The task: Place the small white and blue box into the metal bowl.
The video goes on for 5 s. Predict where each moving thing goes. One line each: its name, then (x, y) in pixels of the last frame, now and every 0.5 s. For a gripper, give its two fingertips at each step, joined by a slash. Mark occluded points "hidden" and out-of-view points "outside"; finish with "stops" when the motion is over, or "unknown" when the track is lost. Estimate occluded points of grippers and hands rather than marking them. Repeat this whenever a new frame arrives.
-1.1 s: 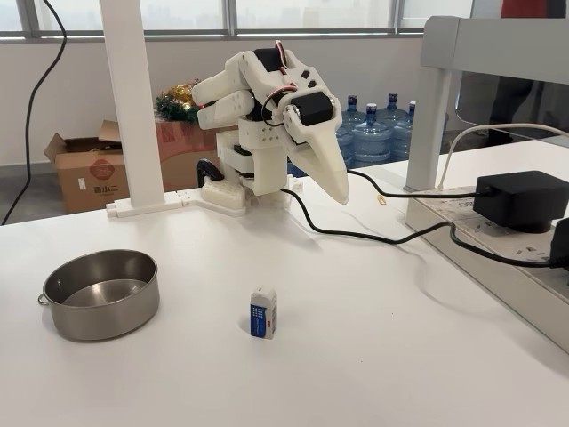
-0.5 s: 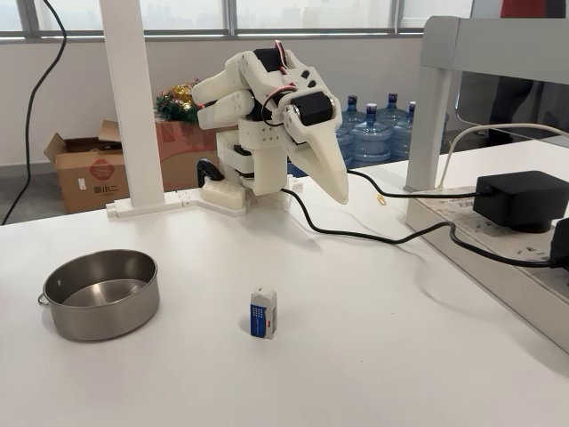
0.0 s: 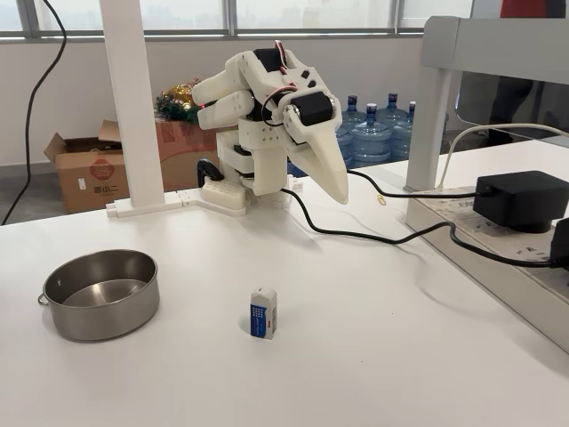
gripper: (346, 204)/(346, 203) (346, 204)/(346, 203) (345, 204)/(346, 204) (336, 233)/(336, 233) (293, 209)/(292, 208) (280, 259)/(278, 259) (272, 276)/(264, 276) (274, 293)/(240, 295) (285, 315)/(245, 318) (288, 331)/(246, 335) (284, 334)/(243, 338)

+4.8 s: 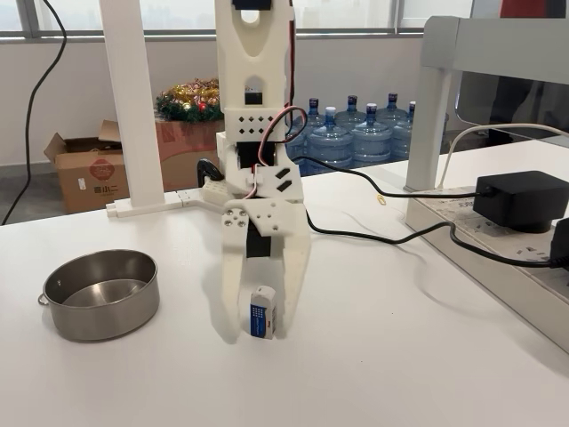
small white and blue box: (263, 313) (264, 312) (266, 307) (225, 272) (161, 241) (129, 259) (114, 285) (129, 288) (135, 290) stops
gripper: (284, 334)/(243, 338) (278, 335)/(237, 338) (278, 333)/(265, 334) (225, 303)/(211, 303) (160, 254)/(147, 252) (86, 241)/(76, 238) (77, 240)/(61, 235) (155, 258)/(153, 258) (365, 250)/(364, 250) (400, 166)/(400, 165) (353, 199)/(354, 199)

